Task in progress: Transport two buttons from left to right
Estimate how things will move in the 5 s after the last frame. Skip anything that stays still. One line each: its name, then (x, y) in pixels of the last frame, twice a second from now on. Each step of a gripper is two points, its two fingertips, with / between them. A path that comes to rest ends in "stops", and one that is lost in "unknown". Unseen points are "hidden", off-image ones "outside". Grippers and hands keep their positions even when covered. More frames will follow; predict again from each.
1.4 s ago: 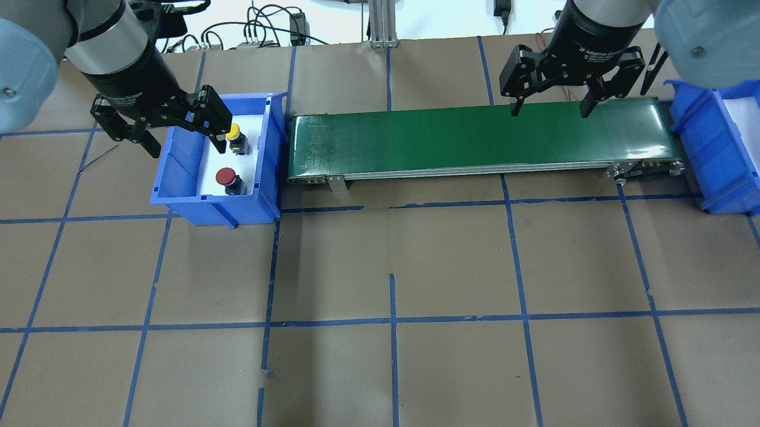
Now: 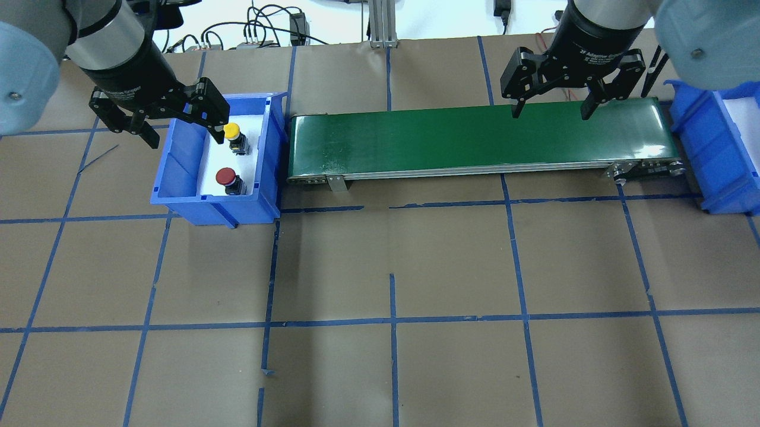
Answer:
red push button: (229, 180) (229, 180) (229, 180) (229, 180) (229, 180) (229, 180) (229, 180) (229, 180) (229, 180) (222, 175) (209, 146)
robot's left gripper: (160, 143)/(220, 139) (159, 142)/(219, 138) (155, 141)/(215, 138) (155, 138)/(207, 134) (183, 139)/(228, 136) (196, 150)/(237, 148) (196, 165)/(237, 164) (200, 173)/(241, 173) (205, 181)/(242, 180) (216, 178)/(232, 177) (202, 146)/(219, 146)

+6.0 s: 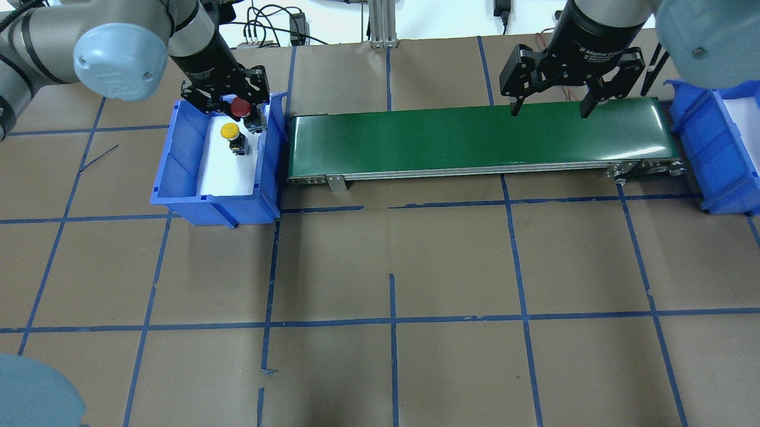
red push button: (246, 114) (289, 120) (303, 121) (316, 127) (329, 133) (340, 135) (347, 134) (354, 134) (360, 134) (366, 133) (372, 133)
robot's left gripper: (239, 118)/(257, 114) (284, 121)/(301, 121) (302, 125)/(319, 125) (308, 127)/(324, 127) (315, 132)/(331, 130) (310, 134)/(350, 131) (284, 115)/(328, 113) (227, 111)/(272, 107) (197, 118)/(240, 115) (198, 130)/(239, 128) (204, 132)/(241, 130)

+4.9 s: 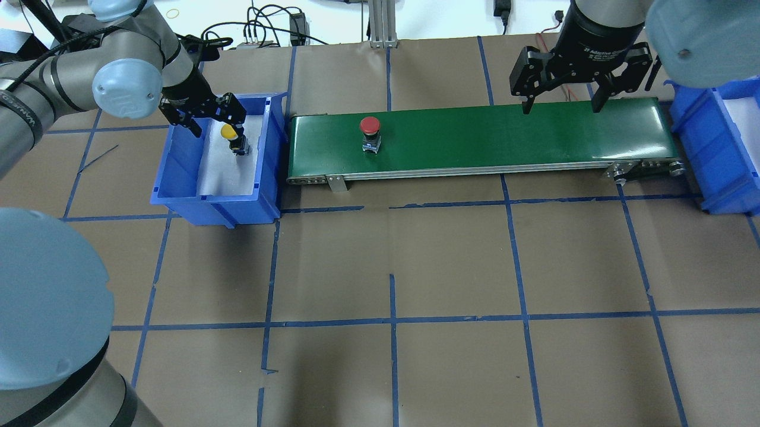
red push button: (370, 133) (378, 133) (384, 133) (391, 132) (398, 132) (404, 132) (412, 131) (418, 130) (426, 130) (433, 130) (438, 130)
yellow push button: (235, 138) (232, 136) (227, 133) (224, 120) (250, 112) (298, 118) (322, 124) (325, 131) (335, 132) (342, 132) (349, 132)
robot's left gripper: (202, 132)/(240, 131) (211, 135)/(245, 133) (220, 134)/(236, 133) (210, 122)/(226, 120) (246, 114)/(264, 111) (306, 119)/(323, 116) (314, 126)/(330, 123) (314, 132)/(331, 130) (297, 120)/(339, 113) (241, 114)/(290, 107) (167, 143)/(227, 138)

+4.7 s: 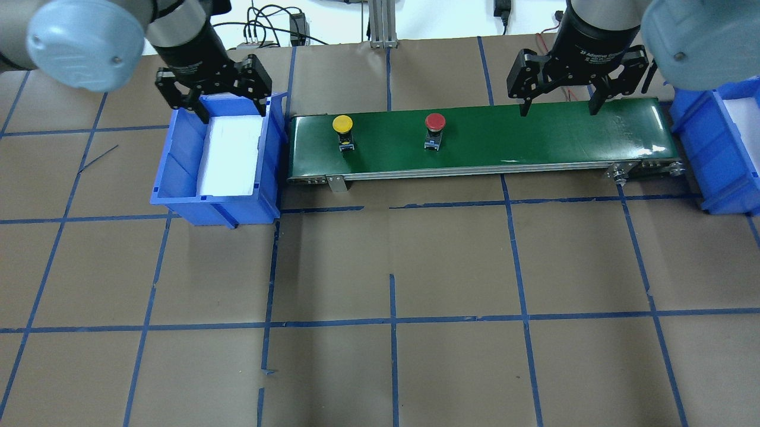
red push button: (435, 130) (440, 129) (448, 129) (455, 129) (461, 129) (469, 129) (475, 128) (483, 128) (490, 127) (495, 127) (504, 127)
yellow push button: (344, 132) (351, 132) (357, 131) (364, 130) (371, 130) (378, 130) (385, 130) (392, 129) (400, 129) (405, 129) (413, 128)
robot's left gripper: (212, 118)/(264, 112) (166, 148)/(226, 144) (167, 142)/(227, 140) (158, 137)/(218, 134) stops
robot's right gripper: (525, 111)/(589, 109) (525, 111)/(588, 110) (525, 111)/(588, 110) (526, 112)/(589, 110) (527, 111)/(590, 110) (527, 110)/(590, 109) (527, 111)/(590, 110) (529, 110)/(592, 108) (535, 101)/(596, 94) (560, 85)/(621, 79) (606, 79)/(664, 67)

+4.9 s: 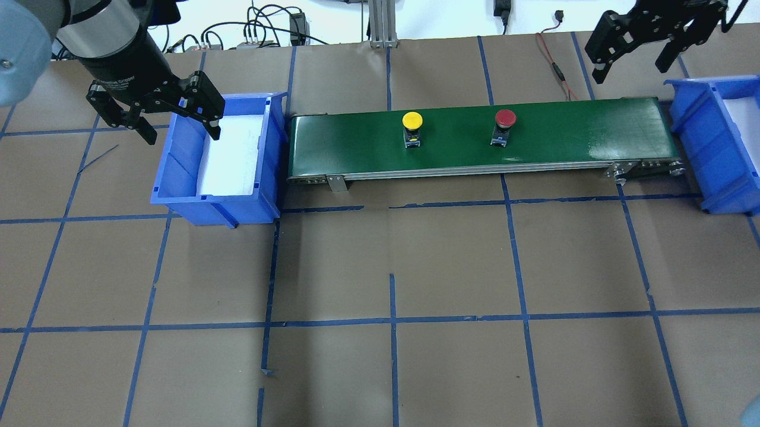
red push button: (503, 127) (509, 126) (516, 126) (524, 126) (530, 126) (535, 125) (543, 125) (550, 125) (558, 124) (565, 123) (571, 123)
yellow push button: (412, 128) (417, 128) (425, 128) (432, 127) (439, 127) (443, 127) (452, 126) (459, 126) (466, 126) (473, 125) (479, 125)
robot's right gripper: (599, 79)/(658, 68) (635, 71)/(684, 50) (635, 63)/(667, 35) (630, 54)/(654, 20) (617, 76)/(628, 41) (604, 106)/(611, 73) (607, 123)/(607, 88) (602, 142)/(600, 106) (597, 153)/(595, 118) (599, 141)/(598, 104) (598, 140)/(598, 104)

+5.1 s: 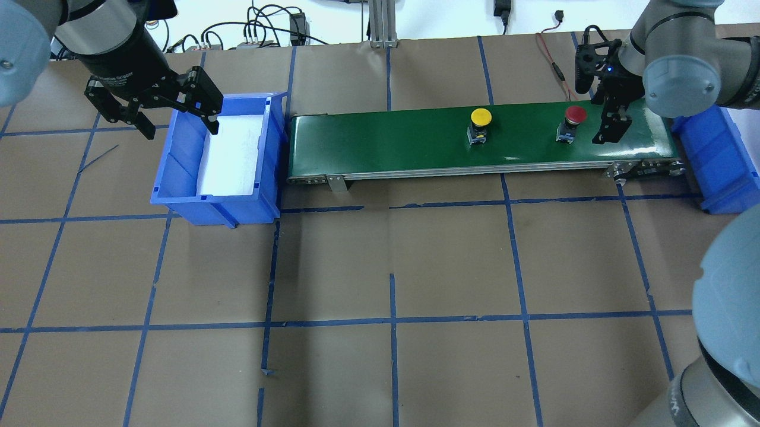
red push button: (571, 123) (580, 122) (586, 123) (592, 123) (606, 122) (660, 112) (713, 102) hidden hidden (756, 126) (756, 127)
yellow push button: (480, 125) (487, 125) (494, 125) (501, 125) (508, 124) (515, 124) (522, 123) (529, 122) (536, 121) (543, 121) (549, 121)
robot's right gripper: (598, 140)/(597, 104) (597, 140)/(597, 104) (597, 141)/(597, 104) (595, 141)/(594, 106) (604, 136)/(604, 119) (616, 125)/(615, 111) (693, 91)/(693, 76) outside outside outside/(758, 117) outside/(758, 111)

